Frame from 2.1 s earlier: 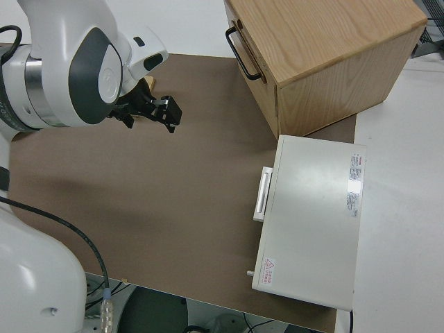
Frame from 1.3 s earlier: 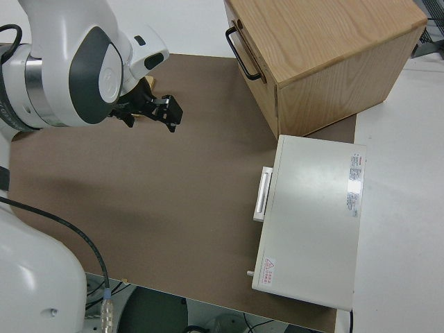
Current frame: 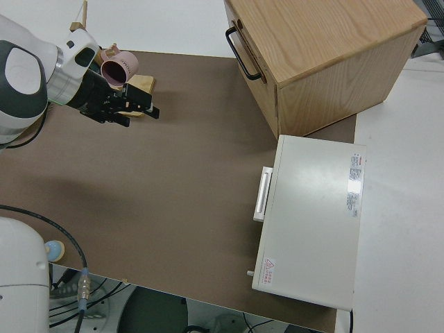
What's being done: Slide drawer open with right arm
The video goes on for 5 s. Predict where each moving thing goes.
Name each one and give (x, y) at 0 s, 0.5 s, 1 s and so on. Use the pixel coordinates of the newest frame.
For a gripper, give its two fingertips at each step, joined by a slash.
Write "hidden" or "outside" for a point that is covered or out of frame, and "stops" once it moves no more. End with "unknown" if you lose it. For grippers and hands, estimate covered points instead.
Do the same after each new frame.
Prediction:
black two-finger gripper: (157, 114)/(128, 123) (161, 102)/(145, 117) (165, 89)/(162, 111) (168, 84)/(171, 106) (172, 78)/(180, 101) (189, 68)/(196, 92) (205, 59)/(212, 83) (220, 54)/(226, 78) (232, 50)/(238, 72) (238, 51)/(241, 66) (243, 52)/(245, 59)

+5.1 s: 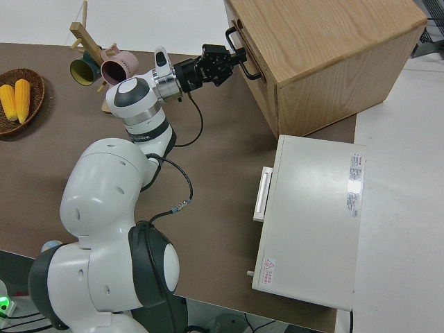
wooden drawer with black handle: (298, 35) (296, 36) (282, 43) (264, 50) (243, 60) (224, 69) (210, 76) (207, 78) stops
small green carton: hidden hidden hidden (255, 71) (233, 80) (214, 89) (200, 96) (196, 98) stops
black two-finger gripper: (243, 52)/(246, 58) (242, 52)/(244, 58) (227, 59)/(229, 65) (209, 67)/(211, 73) (188, 77)/(190, 84) (168, 87)/(170, 94) (154, 95)/(155, 101) (148, 95)/(150, 105) (143, 95)/(145, 107) (135, 97)/(138, 113) (125, 100)/(130, 120)

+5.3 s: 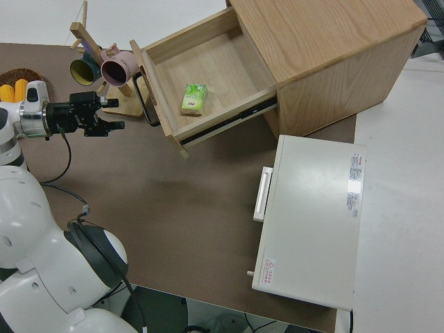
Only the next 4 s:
black two-finger gripper: (119, 103)/(124, 125) (117, 96)/(108, 117) (134, 95)/(110, 111) (159, 96)/(122, 107) (174, 107)/(135, 113) (186, 116)/(145, 118) (186, 117)/(144, 118) (186, 118)/(144, 118) (192, 119)/(149, 117)

